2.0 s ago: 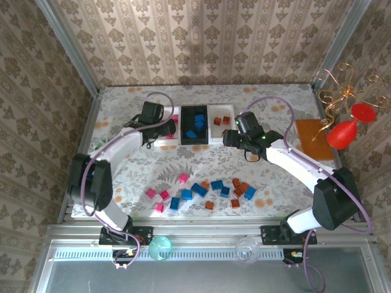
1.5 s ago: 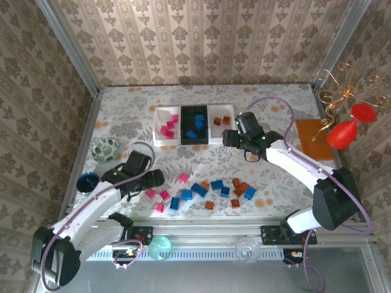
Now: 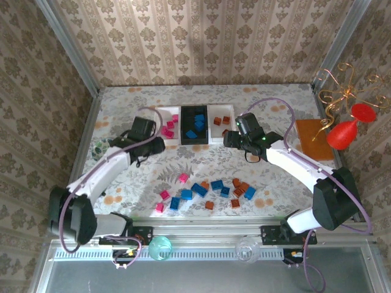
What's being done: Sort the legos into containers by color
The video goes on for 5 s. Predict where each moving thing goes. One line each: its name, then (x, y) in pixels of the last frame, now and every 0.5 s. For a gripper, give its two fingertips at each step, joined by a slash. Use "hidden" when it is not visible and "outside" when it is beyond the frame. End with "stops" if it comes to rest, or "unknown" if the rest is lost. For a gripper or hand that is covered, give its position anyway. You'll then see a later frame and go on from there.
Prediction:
pink lego brick: (183, 178) (183, 178) (183, 178) (183, 178) hidden hidden hidden hidden (164, 136) hidden hidden
robot's left gripper: (154, 147)/(161, 146) (160, 122)/(167, 121) (159, 124)/(173, 121) (171, 165)/(185, 167) (177, 178)/(188, 181) (181, 175)/(187, 177) (161, 132)/(168, 131) (156, 120)/(167, 118) (154, 118)/(172, 114) (150, 139)/(169, 135) (151, 142)/(170, 137)
robot's right gripper: (228, 139)/(243, 140) (229, 141)/(243, 142) (229, 140)/(243, 142) (220, 146)/(235, 146) (219, 146)/(234, 146) (219, 146)/(235, 145) (220, 145)/(235, 145) (222, 154)/(237, 153) (207, 180)/(216, 176) (201, 184)/(210, 179) (201, 188)/(210, 181)

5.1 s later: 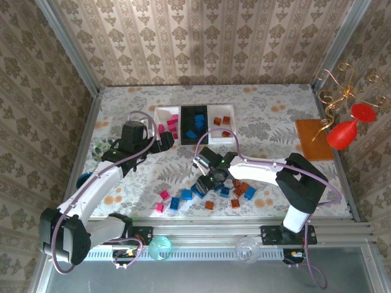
long blue lego brick: (199, 190) (205, 165) (205, 161) (206, 173) (206, 178) (206, 178) (206, 178) (206, 178) (206, 176) (205, 167) (202, 155)
robot's left gripper: (151, 142)/(170, 138) (154, 143)/(172, 139) (155, 145)/(173, 141) (156, 147)/(173, 143) (156, 148)/(173, 144) (156, 148)/(173, 144) (169, 156)/(187, 156) (174, 159)/(193, 163) (156, 148)/(178, 151) (151, 151)/(173, 153) (153, 154)/(174, 155)
robot's right gripper: (202, 188)/(210, 182) (207, 170)/(212, 167) (210, 168)/(215, 166) (209, 176)/(219, 172) (211, 175)/(219, 172) (215, 174)/(219, 173) (220, 129)/(225, 129) (210, 123)/(224, 123) (201, 172)/(216, 167) (206, 177)/(213, 174) (192, 132)/(198, 131)

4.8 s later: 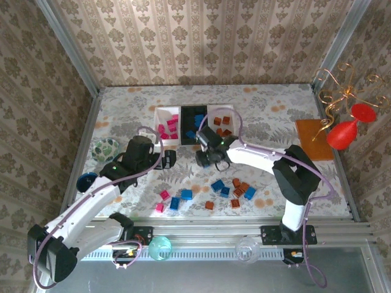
long blue lego brick: (204, 161) (199, 145) (193, 129) (191, 122) stops
blue lego brick: (225, 192) (225, 192) (225, 192) (225, 192) (225, 192) (227, 196) hidden hidden hidden hidden (199, 131)
robot's left gripper: (150, 152)/(172, 153) (157, 160)/(177, 163) (158, 163)/(178, 166) (158, 160)/(179, 162) (157, 160)/(178, 162) (157, 160)/(178, 161) (157, 160)/(178, 162) (158, 160)/(178, 162) (160, 161)/(179, 162) (179, 162)/(197, 168) (213, 171)/(225, 182)
robot's right gripper: (201, 160)/(207, 158) (189, 121)/(195, 121) (188, 121)/(203, 118) (222, 166)/(235, 164) (221, 189)/(235, 185) (221, 195)/(233, 190) (224, 198)/(234, 193) (218, 176)/(226, 173) (191, 126)/(198, 125) (198, 122)/(212, 123) (235, 123)/(249, 129)

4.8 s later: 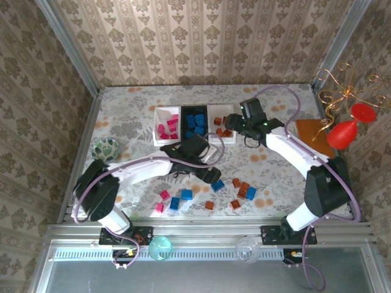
blue lego brick: (218, 186) hidden hidden hidden (189, 128) stops
orange lego brick: (236, 183) (236, 183) (236, 183) (236, 183) (236, 183) (236, 183) (236, 183) hidden (219, 126) hidden (217, 121)
robot's left gripper: (201, 166)/(217, 176) (217, 178)/(227, 190) (217, 182)/(220, 187) (196, 128)/(202, 130) (186, 118)/(197, 119) (190, 108)/(210, 112) (173, 146)/(193, 150) (172, 152)/(192, 156) (173, 160)/(193, 166) (165, 155)/(186, 160) (153, 154)/(174, 156)
robot's right gripper: (229, 123)/(243, 127) (240, 122)/(254, 128) (243, 120)/(257, 127) (242, 128)/(256, 134) (233, 150)/(248, 152) (228, 173)/(241, 171) (232, 182)/(240, 180) (225, 150)/(230, 150) (218, 119)/(223, 119) (213, 128)/(228, 127) (207, 201)/(219, 190)

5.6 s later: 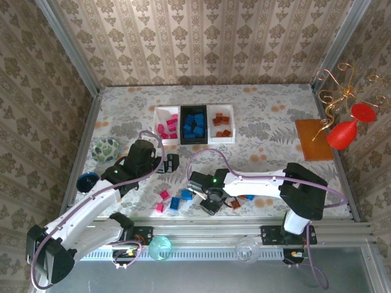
blue lego brick: (250, 193) (250, 193) (250, 193) (250, 193) (250, 193) (251, 194) (253, 194) hidden hidden (192, 122) (192, 122)
robot's left gripper: (154, 155)/(175, 157) (156, 156)/(177, 158) (158, 155)/(179, 157) (160, 155)/(180, 158) (162, 154)/(182, 156) (163, 156)/(183, 159) (163, 156)/(182, 158) (162, 156)/(182, 159) (158, 158)/(179, 160) (169, 171)/(188, 177) (182, 186)/(197, 195)
robot's right gripper: (210, 209)/(215, 203) (214, 173)/(218, 171) (216, 122)/(222, 122) (221, 130)/(236, 130) (246, 178)/(261, 180) (248, 192)/(262, 194) (249, 191)/(258, 193) (241, 163)/(248, 164) (192, 121)/(198, 120) (187, 111)/(200, 110) (202, 118)/(215, 117)

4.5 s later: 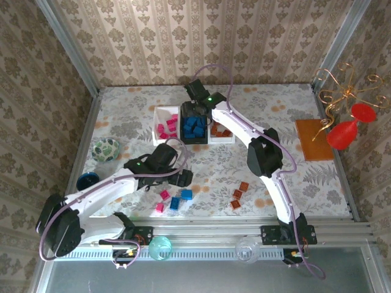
blue lego brick: (186, 194) (186, 194) hidden hidden hidden (197, 132) stops
robot's left gripper: (170, 172)/(188, 177) (182, 186)/(197, 195) (183, 191)/(193, 198) (186, 178)/(195, 184) (191, 120)/(201, 122) (187, 112)/(199, 115) (185, 106)/(205, 109) (185, 141)/(205, 149) (170, 148)/(191, 155) (164, 151)/(186, 157) (161, 153)/(183, 158)
robot's right gripper: (187, 111)/(200, 110) (202, 118)/(216, 117) (216, 115)/(230, 116) (223, 121)/(237, 122) (231, 132)/(246, 134) (236, 143)/(251, 145) (239, 168)/(253, 169) (238, 179)/(251, 182) (243, 187)/(250, 189) (231, 144)/(237, 144) (212, 116)/(223, 116)

